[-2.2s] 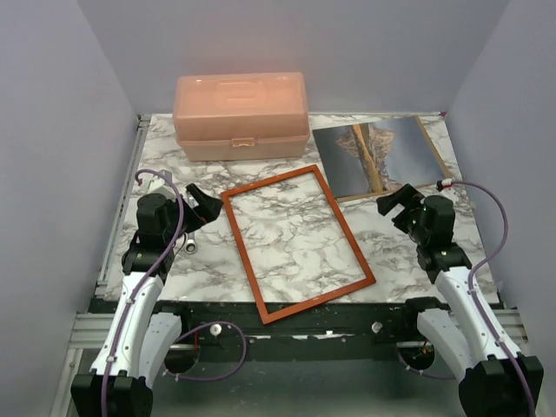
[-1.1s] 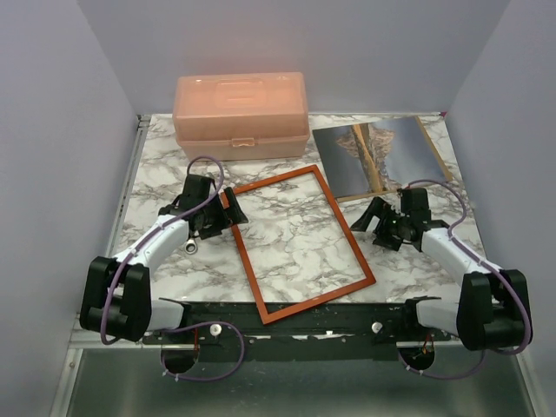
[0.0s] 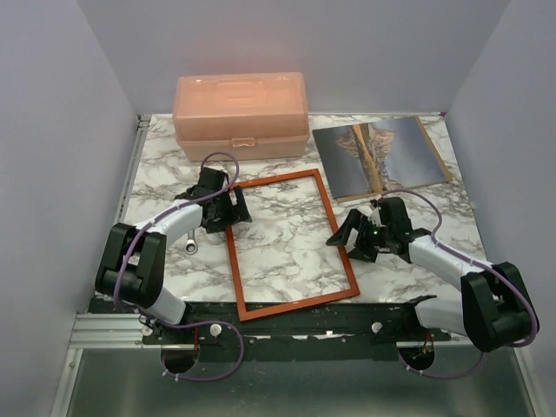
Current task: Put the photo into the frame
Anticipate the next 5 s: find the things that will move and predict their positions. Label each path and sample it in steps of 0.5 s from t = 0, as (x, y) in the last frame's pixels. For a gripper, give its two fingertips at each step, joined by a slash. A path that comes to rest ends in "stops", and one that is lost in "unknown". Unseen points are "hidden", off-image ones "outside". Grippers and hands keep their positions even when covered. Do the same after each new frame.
wooden picture frame: (285, 241) (279, 242) (279, 242) (279, 242) (279, 242) (278, 241) (274, 240) (271, 240) stops
robot's left gripper: (227, 228)/(251, 219) (217, 227)/(245, 220) (213, 212)/(242, 206) (216, 208)/(244, 207) (221, 218)/(248, 219) (224, 228)/(250, 228) (225, 237)/(251, 234) (223, 241)/(250, 237) (211, 226)/(239, 223) (186, 202)/(215, 199) (180, 201)/(208, 200)
robot's right gripper: (328, 242)/(346, 255) (323, 245)/(342, 258) (327, 244)/(348, 257) (330, 239)/(352, 250) (333, 234)/(357, 244) (332, 236)/(357, 245) (322, 245)/(342, 250) (316, 244)/(330, 246) (288, 235)/(316, 235) (227, 269)/(255, 262) (200, 276)/(227, 267)

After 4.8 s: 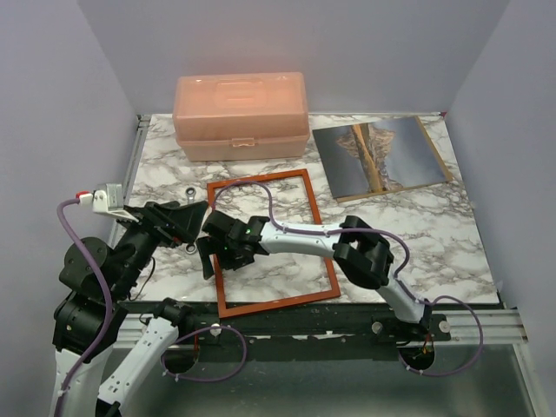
wooden picture frame: (268, 240) (268, 240) (255, 232) (281, 239) (290, 233) (287, 234) (284, 234) (281, 236) (262, 227) (262, 228) (266, 231)
robot's left gripper: (178, 201)/(206, 200) (184, 204)/(212, 202) (187, 206)/(214, 203) (184, 210)/(212, 204) (201, 224)/(227, 211) (228, 225)/(243, 212) (237, 214)/(239, 212) (231, 218)/(234, 215) (214, 215)/(217, 212) (214, 215)/(218, 212) (214, 219)/(222, 211)
robot's right gripper: (206, 277)/(234, 268) (204, 275)/(226, 267) (211, 270)/(215, 269) (236, 276)/(240, 275) (243, 265)/(247, 264) (243, 269)/(248, 268) (241, 270)/(245, 269) (230, 258)/(257, 250) (217, 252)/(249, 239) (218, 264)/(241, 252) (231, 261)/(241, 255)

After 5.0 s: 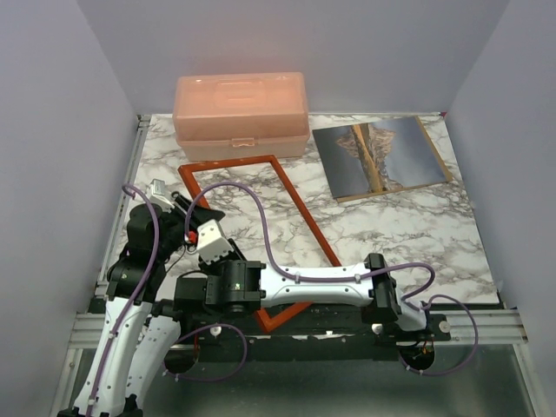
wooden picture frame: (266, 231) (275, 235) (275, 211) (300, 207) (295, 206) (286, 203) (277, 201) (268, 198) (269, 214) (282, 212) (293, 209)
robot's left gripper: (214, 219)/(222, 212) (205, 221)/(225, 207) (204, 220)/(224, 207) (213, 226)/(234, 213) (216, 226)/(238, 214) (216, 226)/(238, 215) (218, 230)/(240, 218) (233, 234)/(254, 224) (250, 236)/(267, 227) (266, 239)/(278, 233) (272, 236)/(283, 231)
robot's right gripper: (231, 261)/(241, 255) (242, 251)/(253, 245) (260, 215)/(269, 213) (285, 190)/(293, 192) (280, 192)/(287, 194) (262, 201)/(267, 202) (261, 198)/(265, 200) (262, 193)/(265, 196) (262, 201)/(265, 204) (277, 192)/(279, 196) (294, 181)/(304, 187)

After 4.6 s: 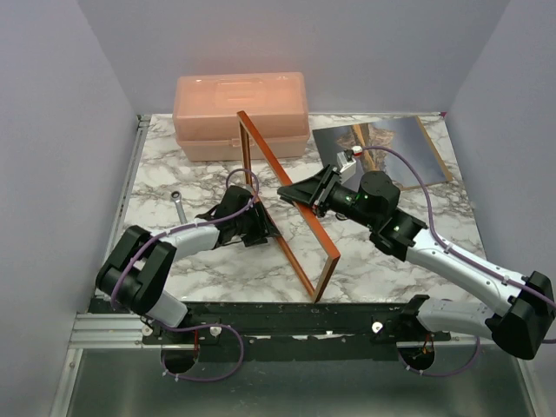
wooden picture frame: (284, 211) (295, 209) (305, 208) (305, 215) (290, 223) (274, 224) (265, 226) stops
robot's left gripper: (268, 239)/(279, 233) (273, 236)/(284, 230) (272, 237)/(284, 232) (265, 237)/(278, 233) (238, 224)/(261, 217) (225, 215)/(252, 209) (224, 217)/(252, 211) (225, 218)/(252, 213) (227, 219)/(254, 213) (236, 225)/(263, 220) (246, 223)/(272, 219)
robot's right gripper: (280, 190)/(282, 194) (298, 181)/(310, 187) (302, 184)/(325, 190) (321, 193)/(329, 194) (315, 203)/(322, 204) (309, 215)/(315, 215) (306, 221)/(322, 221) (313, 225)/(322, 225) (312, 225)/(326, 225) (310, 224)/(338, 227) (332, 220)/(356, 231)

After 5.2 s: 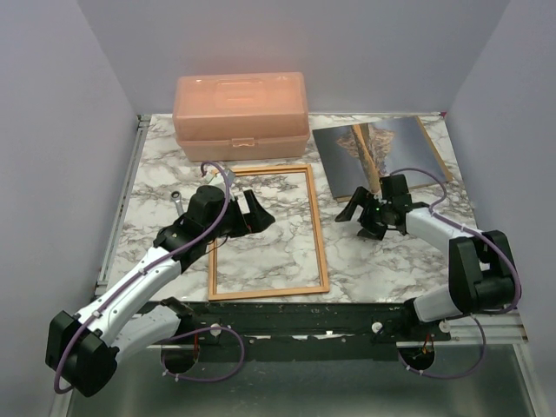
robot's left gripper: (248, 223)/(274, 219) (254, 222)/(278, 219) (255, 222)/(278, 219) (255, 222)/(279, 219) (255, 223)/(279, 220) (255, 224)/(278, 221) (267, 216)/(291, 212) (303, 206)/(327, 204) (303, 194)/(327, 194) (302, 197)/(326, 197) (300, 201)/(324, 201)
robot's right gripper: (337, 218)/(358, 232) (329, 202)/(341, 220) (327, 191)/(333, 209) (331, 182)/(334, 202) (333, 179)/(336, 199) (341, 180)/(344, 200) (367, 172)/(373, 192) (388, 179)/(397, 201) (384, 171)/(386, 189) (385, 171)/(387, 185) (390, 167)/(394, 182)

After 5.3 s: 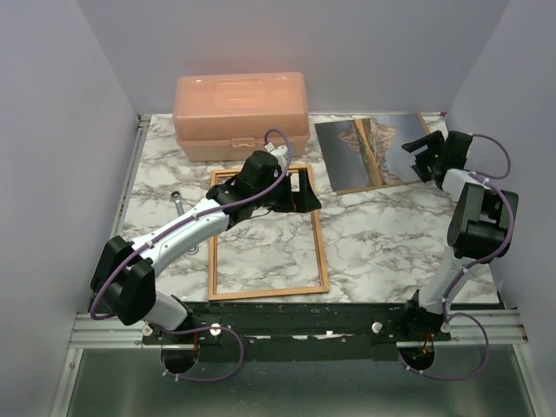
landscape photo on backing board: (381, 151) (381, 151) (373, 143) (373, 143) (373, 143) (373, 143) (373, 143) (368, 147) (364, 156) stops
robot's left gripper: (295, 204)/(320, 205) (290, 208)/(316, 210) (290, 209)/(315, 211) (290, 209)/(315, 211) (287, 208)/(313, 210) (285, 210)/(311, 212) (286, 214)/(313, 216) stops
robot's right gripper: (405, 147)/(413, 167) (396, 165)/(403, 188) (384, 157)/(386, 178) (385, 154)/(386, 174) (403, 146)/(413, 167) (435, 163)/(447, 186) (431, 146)/(443, 167) (419, 161)/(431, 182) (407, 182)/(419, 204) (418, 171)/(428, 193) (416, 167)/(420, 184)

